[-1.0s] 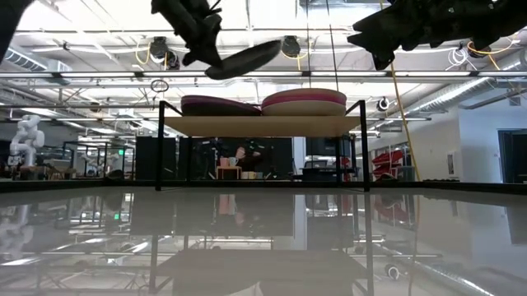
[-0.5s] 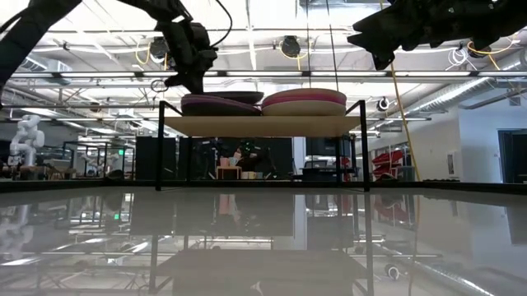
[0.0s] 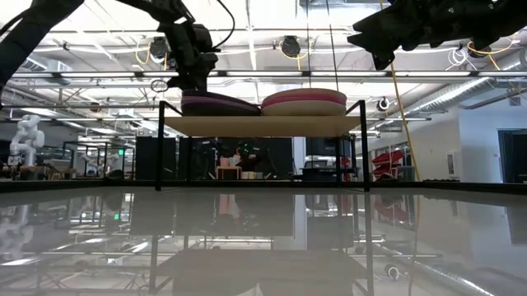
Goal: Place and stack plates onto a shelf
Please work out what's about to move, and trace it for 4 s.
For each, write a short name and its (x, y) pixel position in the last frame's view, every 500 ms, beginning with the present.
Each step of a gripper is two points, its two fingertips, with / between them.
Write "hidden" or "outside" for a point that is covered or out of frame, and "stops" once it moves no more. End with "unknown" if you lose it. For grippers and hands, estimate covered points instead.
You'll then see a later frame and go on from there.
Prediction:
robot's left gripper: (199, 102)/(205, 99) (208, 32)/(212, 27) outside (211, 41)/(212, 37) (193, 81)/(194, 77) stops

